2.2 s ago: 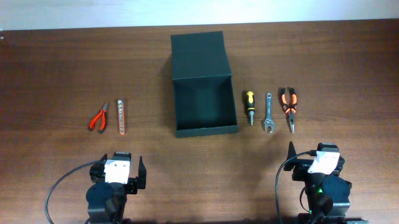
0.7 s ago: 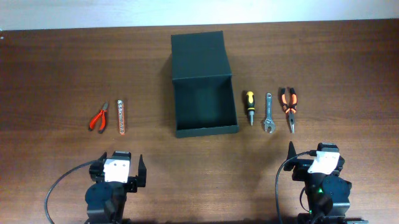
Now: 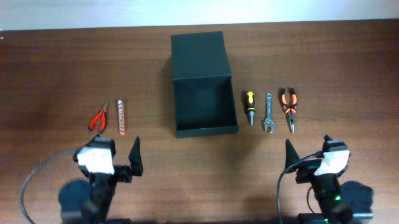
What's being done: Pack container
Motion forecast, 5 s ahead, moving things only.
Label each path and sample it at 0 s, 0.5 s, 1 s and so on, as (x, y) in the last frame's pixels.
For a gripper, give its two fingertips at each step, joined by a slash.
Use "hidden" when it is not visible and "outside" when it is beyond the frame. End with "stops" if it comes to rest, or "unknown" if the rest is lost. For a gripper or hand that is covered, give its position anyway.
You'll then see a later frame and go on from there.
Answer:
robot's left gripper: (100, 135)/(137, 138) (104, 102)/(138, 102) (93, 89)/(126, 86) (86, 91)/(119, 87) stops
robot's right gripper: (289, 141)/(324, 136) (287, 124)/(321, 117) (279, 98)/(310, 96) (296, 96)/(324, 103) (290, 95)/(316, 101) (289, 99)/(313, 103) (289, 101)/(311, 105) (293, 103)/(307, 105) (295, 104)/(305, 105) stops

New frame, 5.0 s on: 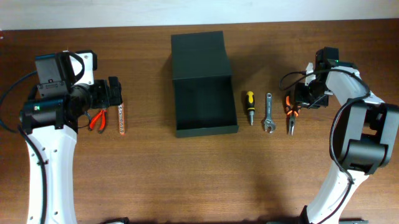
orange and black long-nose pliers: (292, 110) (294, 113) (295, 98) (295, 83) (245, 74) (205, 82) (203, 88) (200, 93) (199, 96) stops
robot's right gripper: (297, 104)/(302, 105) (299, 104)/(301, 105) (301, 103)/(302, 103) (298, 72)/(298, 72) (235, 63)/(235, 63) (191, 70)/(191, 69) (191, 85)/(191, 85) (189, 89)/(189, 89) (187, 89)/(187, 88) (190, 90)/(191, 82) (195, 90)/(196, 87)

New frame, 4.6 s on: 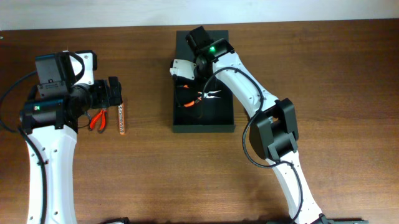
robot's right gripper: (192, 90)/(194, 82) (195, 90)/(195, 87) (191, 87)/(191, 87) (186, 82)/(186, 82) (188, 88)/(188, 88) (193, 91)/(193, 91) (183, 102)/(183, 101) (186, 114)/(186, 114) (186, 104)/(186, 104) (195, 100)/(195, 100) (199, 104)/(199, 104)

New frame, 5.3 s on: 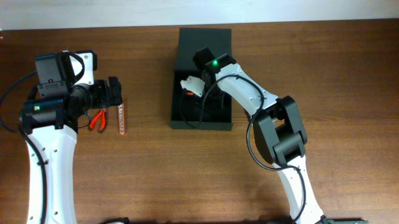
robot's right gripper: (206, 111)/(206, 111) (203, 100)/(203, 100) (247, 57)/(247, 57) (287, 72)/(290, 72) (273, 106)/(281, 108) (266, 114)/(275, 114) (266, 113)/(275, 113) (267, 115)/(274, 115) (267, 116)/(274, 117) (269, 118)/(277, 119) (270, 119)/(276, 119)

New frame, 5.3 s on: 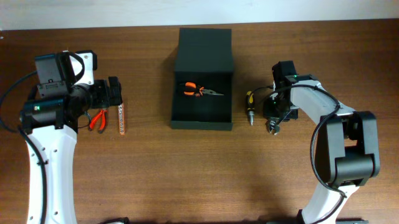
silver adjustable wrench: (272, 116) (272, 115) (272, 114) (272, 114) (272, 114) (273, 111) (275, 95) (250, 76) (222, 85) (195, 101) (195, 101)
robot's right gripper: (271, 119)/(275, 119) (271, 117)/(275, 117) (268, 112)/(276, 113) (271, 115)/(275, 115) (272, 116)/(274, 116) (273, 115)/(274, 116) (275, 97)/(275, 97) (249, 69)/(249, 69) (198, 91)/(198, 91) (205, 83)/(205, 83) (248, 66)/(248, 66)

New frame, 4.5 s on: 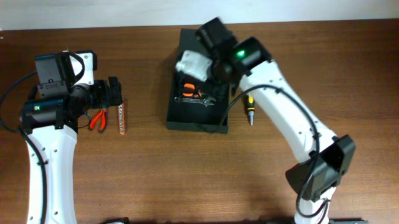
yellow and black screwdriver: (251, 108) (251, 108) (251, 108) (251, 108) (251, 108) (251, 108) (251, 108) (251, 108) (245, 78) (269, 71) (290, 67)
robot's right gripper: (205, 83)/(205, 83) (248, 66)/(248, 66) (249, 92)/(254, 92) (240, 93)/(244, 92) (232, 88)/(236, 88) (242, 93)/(257, 91) (244, 106)/(258, 105) (250, 107)/(252, 107) (252, 81)/(252, 81) (251, 66)/(258, 65) (282, 61)/(297, 62)

